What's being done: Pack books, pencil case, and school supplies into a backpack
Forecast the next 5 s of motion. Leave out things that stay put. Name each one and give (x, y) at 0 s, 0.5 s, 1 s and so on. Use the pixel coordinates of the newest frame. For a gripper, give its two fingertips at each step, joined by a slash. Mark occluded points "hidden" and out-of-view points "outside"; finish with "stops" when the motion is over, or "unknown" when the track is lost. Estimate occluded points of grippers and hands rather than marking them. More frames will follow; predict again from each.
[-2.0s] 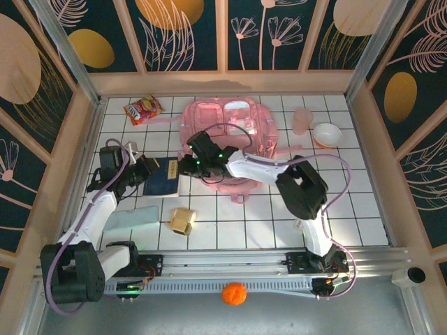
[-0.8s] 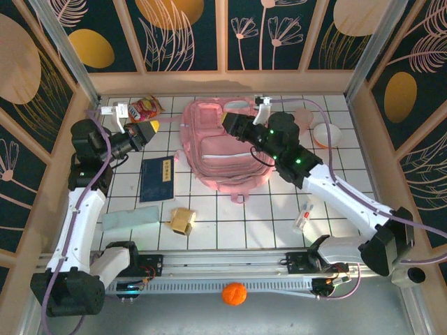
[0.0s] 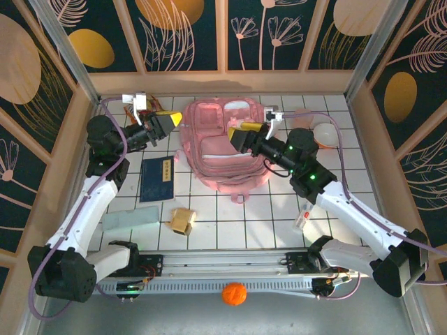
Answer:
dark blue book: (157, 179) (157, 179) (157, 179) (160, 179) (162, 178) (164, 174) (167, 169) (169, 153) (189, 127) (215, 128) (223, 136)
robot's left gripper: (180, 115)/(180, 115) (147, 158)/(156, 149) (139, 181)/(149, 172) (141, 185)/(150, 177) (146, 186)/(156, 177) (150, 185)/(158, 177) (161, 170)/(167, 165) (160, 168)/(162, 166) (179, 128)/(180, 128) (205, 139)/(205, 141) (212, 145)/(212, 148)
robot's right gripper: (230, 131)/(241, 124) (202, 145)/(213, 146) (169, 171)/(178, 172) (170, 185)/(176, 185) (179, 181)/(180, 181) (179, 181)/(180, 181) (180, 178)/(181, 178) (178, 175)/(184, 176) (204, 132)/(213, 132) (240, 144)/(254, 136) (227, 158)/(235, 141)

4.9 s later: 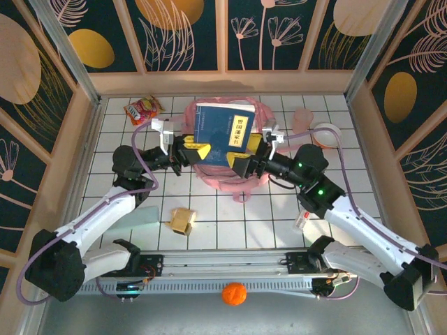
dark blue book: (222, 135) (228, 138) (227, 149) (222, 164) (239, 162) (243, 156) (254, 151) (292, 142) (302, 143) (304, 147) (299, 150)
pink backpack: (230, 144) (230, 144) (230, 144) (230, 144) (230, 144) (230, 144) (230, 144) (230, 144) (227, 146) (222, 147) (218, 148)
robot's left gripper: (210, 144)/(210, 147) (213, 140)/(213, 148) (204, 133)/(213, 155) (210, 151)/(213, 169) (219, 160)/(219, 161) (222, 154)/(222, 155) (225, 141)/(226, 154) (223, 144)/(230, 165) (227, 149)/(233, 168) (223, 154)/(223, 155) (222, 134)/(223, 134)
robot's right gripper: (228, 156)/(239, 139) (241, 156)/(241, 155) (250, 159)/(250, 158) (244, 168)/(245, 167) (265, 168)/(277, 150) (270, 173)/(276, 154) (269, 160)/(269, 159) (302, 148)/(304, 148) (303, 156)/(305, 156) stops

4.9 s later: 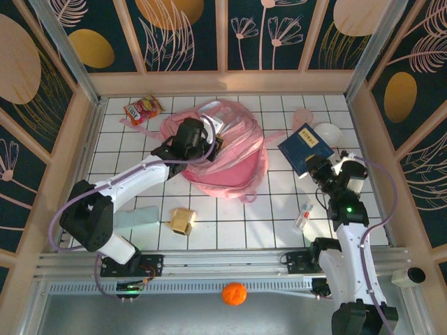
dark blue book: (306, 149) (272, 152) (242, 151) hidden hidden hidden hidden hidden hidden hidden hidden
pink backpack: (218, 148) (221, 146) (223, 145) (224, 146) (224, 146) (222, 146) (219, 147) (217, 147) (217, 147) (218, 142) (221, 129)
robot's left gripper: (221, 139)/(222, 139) (225, 126)/(225, 126) (227, 123)/(227, 123) (229, 124)/(229, 124) (227, 123)/(227, 123) (224, 128)/(224, 128) (231, 162)/(231, 162) (218, 143)/(230, 152) (174, 154)/(189, 152) (170, 160)/(183, 154) (168, 151)/(180, 148)
robot's right gripper: (308, 158)/(308, 159) (270, 168)/(270, 169) (244, 154)/(244, 156) (228, 142)/(228, 144) (229, 146)/(232, 155) (245, 150)/(252, 161) (269, 148)/(280, 156) (244, 160)/(256, 151) (228, 196)/(231, 177) (227, 188)/(228, 179) (235, 138)/(235, 138)

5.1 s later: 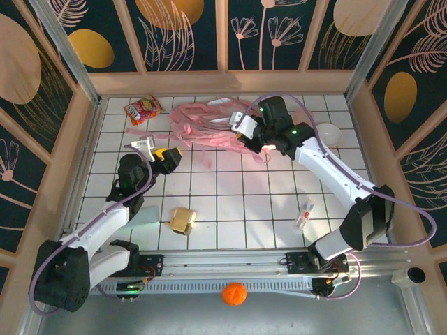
pink backpack: (221, 126) (226, 130) (226, 131) (224, 131) (222, 131) (217, 130) (217, 134) (221, 141) stops
robot's left gripper: (168, 149)/(179, 148) (181, 158)/(191, 158) (189, 149)/(198, 149) (198, 149)/(198, 149) (206, 156)/(206, 156) (209, 160)/(209, 160) (217, 161)/(223, 168) (204, 151)/(212, 172) (211, 164)/(212, 165) (213, 162)/(213, 162) (217, 156)/(217, 156)
robot's right gripper: (238, 135)/(238, 134) (240, 140)/(240, 140) (241, 139)/(241, 138) (238, 140)/(239, 139) (239, 141)/(240, 140) (224, 150)/(225, 149) (224, 155)/(224, 154) (234, 167)/(234, 166) (237, 163)/(237, 163) (249, 142)/(256, 132) (230, 161)/(238, 161)

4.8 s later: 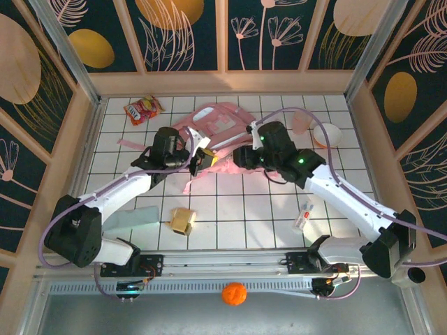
robot's right gripper: (234, 155)/(242, 153) (224, 162)/(233, 163) (231, 160)/(235, 160) (233, 155)/(239, 156) (232, 154)/(240, 154) (233, 156)/(234, 156) (241, 156)/(247, 156) (224, 157)/(232, 154) (225, 156)/(235, 151) (227, 157)/(227, 157) (223, 160)/(230, 157)

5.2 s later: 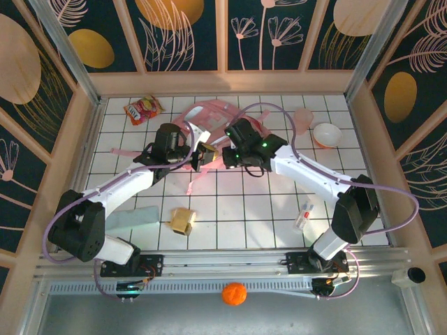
pink backpack: (220, 135) (221, 135) (225, 136) (223, 135) (214, 138) (206, 140) (208, 139) (208, 139) (209, 139) (207, 140) (204, 142)
robot's left gripper: (217, 152)/(217, 152) (217, 151)/(217, 151) (220, 149)/(221, 149) (220, 148)/(220, 148) (217, 155)/(217, 155) (212, 157)/(212, 157) (213, 156)/(213, 156) (213, 155)/(213, 156) (213, 155)/(213, 155) (213, 156)/(213, 157) (207, 161)/(208, 161)
robot's right gripper: (226, 158)/(229, 157) (229, 160)/(238, 159) (223, 157)/(234, 156) (232, 152)/(232, 152) (255, 149)/(256, 149) (226, 166)/(235, 165) (218, 159)/(227, 158) (225, 159)/(232, 159) (226, 161)/(229, 160) (238, 158)/(239, 158) (250, 163)/(250, 163)

